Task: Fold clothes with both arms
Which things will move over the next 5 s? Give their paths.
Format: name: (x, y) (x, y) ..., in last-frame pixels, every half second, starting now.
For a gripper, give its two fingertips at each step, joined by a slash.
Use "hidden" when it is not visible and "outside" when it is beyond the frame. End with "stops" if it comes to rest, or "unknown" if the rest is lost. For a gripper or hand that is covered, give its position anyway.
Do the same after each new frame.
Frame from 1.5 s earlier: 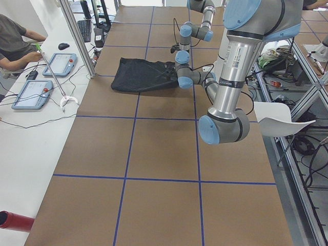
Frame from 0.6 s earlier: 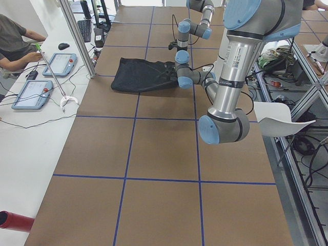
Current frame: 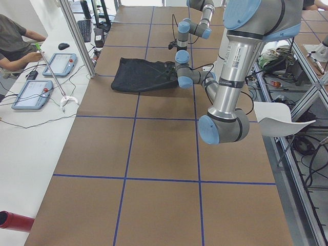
black garment: (145, 75) (145, 75) (145, 75) (145, 75) (145, 75) (145, 75) (145, 75) (145, 75) (149, 75) (157, 74) (165, 74)
robot's left gripper: (179, 82)/(179, 81) (179, 82)/(179, 81) (179, 81)/(179, 81) (179, 81)/(179, 81) (178, 81)/(178, 81) (178, 81)/(178, 81) (178, 81)/(178, 81) (178, 81)/(178, 80) (179, 79)/(179, 78) (189, 76)/(188, 75) (202, 68)/(202, 68)
robot's right gripper: (179, 68)/(183, 63) (179, 68)/(183, 62) (181, 69)/(185, 64) (182, 70)/(185, 65) (182, 70)/(185, 66) (183, 70)/(185, 66) (183, 70)/(185, 67) (183, 68)/(183, 68) (187, 64)/(187, 64) (196, 55)/(196, 55) (200, 48)/(200, 48)

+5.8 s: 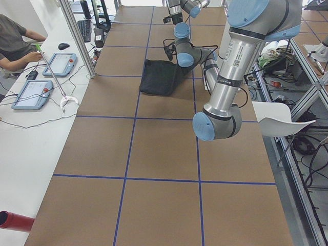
black garment: (163, 73) (161, 74) (159, 75) (157, 76) (156, 76) (154, 76) stops
robot's left gripper: (182, 59)/(182, 59) (169, 63)/(169, 63) (158, 71)/(157, 70) (152, 75)/(152, 74) (146, 80)/(145, 79) (141, 79)/(141, 78) (138, 78)/(137, 77) (138, 82)/(133, 74) (135, 84)/(130, 74) (137, 91)/(132, 80) (140, 94)/(134, 83)
robot's right gripper: (183, 42)/(184, 41) (168, 45)/(168, 45) (158, 48)/(158, 48) (151, 53)/(152, 53) (147, 55)/(147, 55) (145, 56)/(145, 56) (144, 57)/(144, 57) (138, 55)/(144, 53) (138, 55)/(146, 52) (143, 53)/(150, 50) (154, 57)/(158, 53)

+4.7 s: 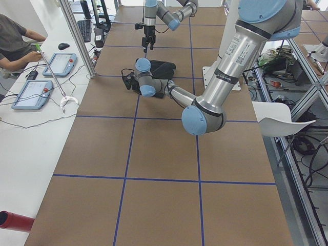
robot's right gripper: (146, 52)/(152, 50) (160, 61)/(162, 55) (166, 67)/(164, 60) (164, 75)/(161, 68) (165, 77)/(162, 71) (162, 75)/(161, 73) (161, 70)/(161, 70) (159, 67)/(159, 67) (158, 65)/(158, 65) stops

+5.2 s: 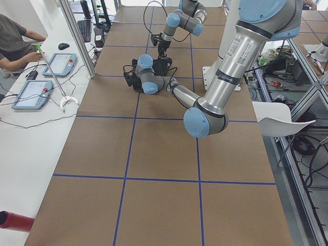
robot's left gripper: (140, 90)/(135, 79) (140, 90)/(135, 79) (140, 89)/(135, 78) (140, 96)/(139, 84) (136, 115)/(138, 102) (127, 133)/(133, 119) (121, 144)/(129, 130) (119, 154)/(128, 140) (122, 167)/(132, 153) (129, 179)/(139, 163) (137, 179)/(145, 162)
robot's right gripper: (159, 59)/(159, 59) (161, 58)/(160, 56) (159, 58)/(157, 51) (149, 45)/(148, 37) (144, 28)/(142, 21) (144, 13)/(143, 7) (148, 6)/(147, 0) (153, 4)/outside (161, 4)/outside (167, 5)/(167, 2) (169, 6)/(169, 3)

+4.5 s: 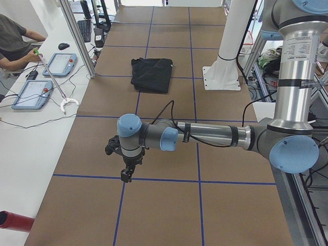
robot's left gripper: (130, 180)/(140, 164) (137, 179)/(145, 162) (138, 180)/(145, 163) (137, 180)/(145, 163) (137, 180)/(144, 163) (136, 178)/(141, 160) stops

